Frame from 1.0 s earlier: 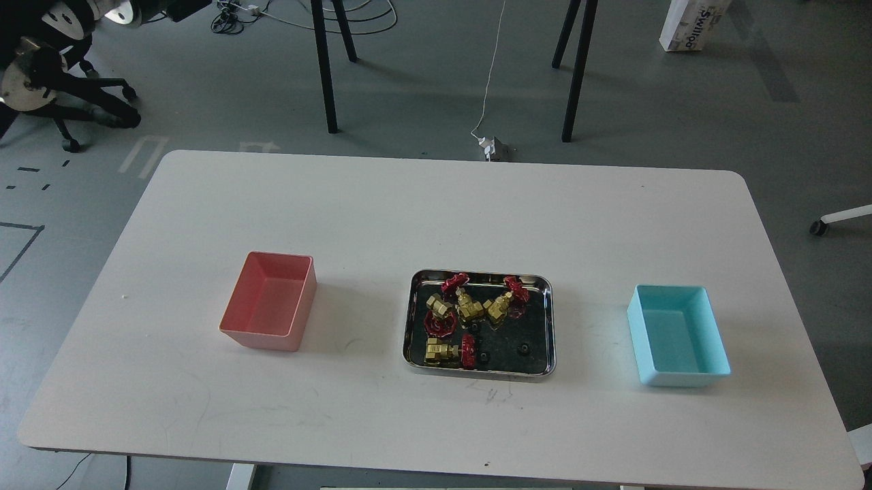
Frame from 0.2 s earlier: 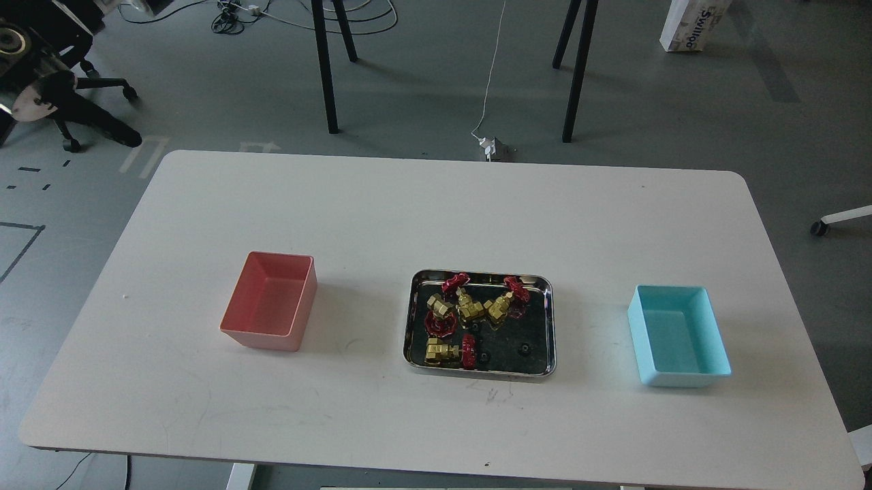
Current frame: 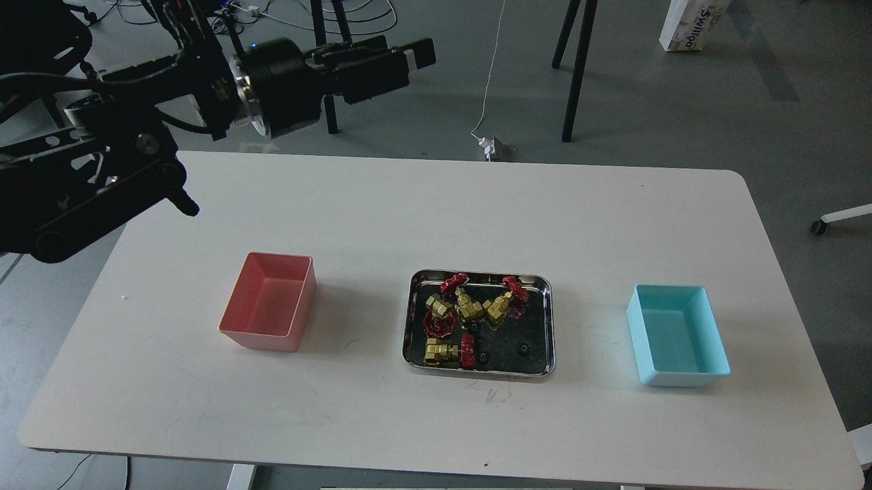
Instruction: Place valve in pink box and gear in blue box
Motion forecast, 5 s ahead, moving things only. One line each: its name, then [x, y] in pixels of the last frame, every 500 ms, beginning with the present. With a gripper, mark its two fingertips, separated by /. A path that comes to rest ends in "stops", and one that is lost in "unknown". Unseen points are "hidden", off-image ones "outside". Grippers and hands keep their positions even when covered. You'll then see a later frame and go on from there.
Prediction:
brass valve with red handwheel: [440, 317] [440, 317] [440, 317] [440, 317] [435, 310] [410, 271] [380, 235] [271, 261] [263, 302] [260, 310] [259, 310]
robot's left gripper: [421, 53]/[378, 52] [467, 266]/[431, 220] [474, 316]/[437, 278] [466, 314]/[428, 287] [460, 315]/[429, 293] [440, 305]/[430, 299] [374, 226]/[362, 223] [270, 260]/[257, 257] [281, 282]/[240, 271] [277, 104]/[239, 124] outside
robot's right gripper: outside outside outside outside outside outside outside outside outside outside [535, 198]/[580, 181]

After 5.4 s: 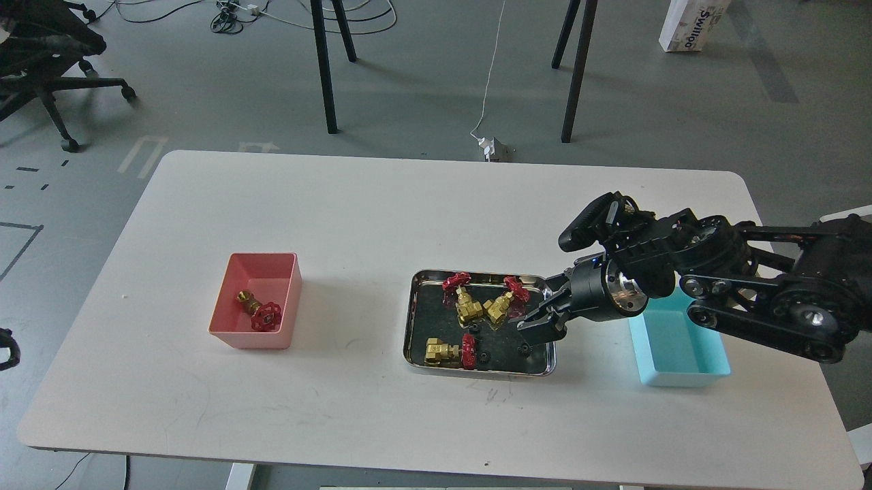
small black gear: [523, 350] hidden hidden hidden hidden hidden hidden [515, 358] [608, 270] [663, 291] [664, 332]
robot's right gripper: [510, 328]/[544, 290] [503, 359]/[532, 320] [504, 363]/[529, 331] [501, 363]/[518, 340] [510, 366]/[524, 346] [509, 359]/[522, 339] [515, 363]/[528, 344] [522, 356]/[525, 353] [563, 246]/[567, 243] [669, 299]/[678, 294] [634, 276]/[676, 266]

